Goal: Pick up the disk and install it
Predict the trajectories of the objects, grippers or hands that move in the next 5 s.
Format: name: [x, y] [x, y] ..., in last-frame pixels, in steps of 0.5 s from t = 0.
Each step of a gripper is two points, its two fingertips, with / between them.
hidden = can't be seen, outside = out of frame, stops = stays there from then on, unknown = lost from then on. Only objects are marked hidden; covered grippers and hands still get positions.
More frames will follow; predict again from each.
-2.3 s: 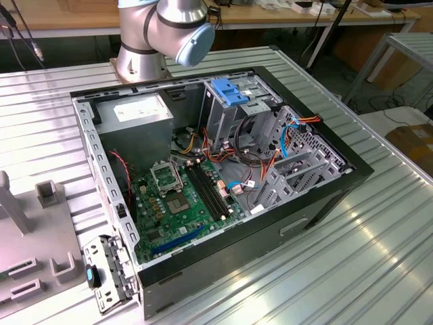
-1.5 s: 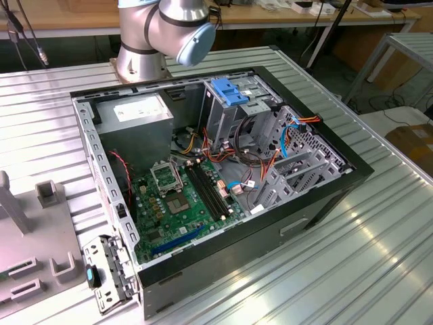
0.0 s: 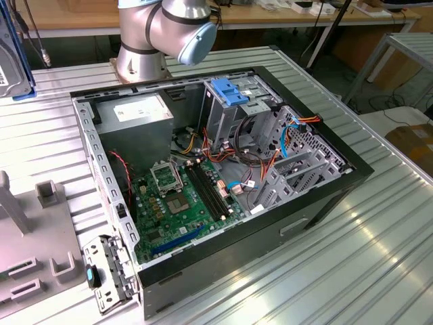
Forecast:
hard disk in blue caddy: [1, 51] [3, 50] [5, 49] [9, 48] [13, 48] [19, 47] [28, 46] [43, 45] [53, 44] [62, 44] [69, 43]
gripper: outside outside outside outside outside outside outside outside [14, 7]/[17, 19] [25, 7]/[28, 19] [33, 7]/[36, 19]

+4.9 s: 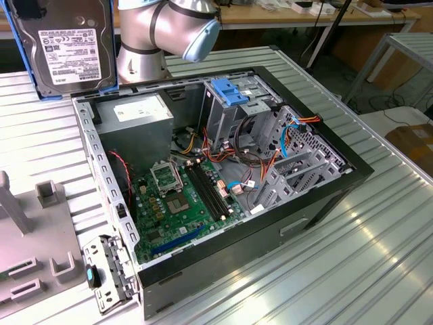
hard disk in blue caddy: [68, 43] [76, 43] [86, 42] [98, 42] [107, 42] [115, 42] [124, 41] [133, 42] [142, 42] [148, 43] [155, 43]
gripper: [31, 7]/[35, 19] [40, 8]/[44, 19] [54, 8]/[58, 20] [69, 9]/[74, 20] [78, 9]/[83, 20] [86, 10]/[91, 20] [98, 10]/[104, 21] [107, 11]/[112, 21] [117, 12]/[123, 23] [125, 13]/[131, 23] [130, 14]/[136, 24]

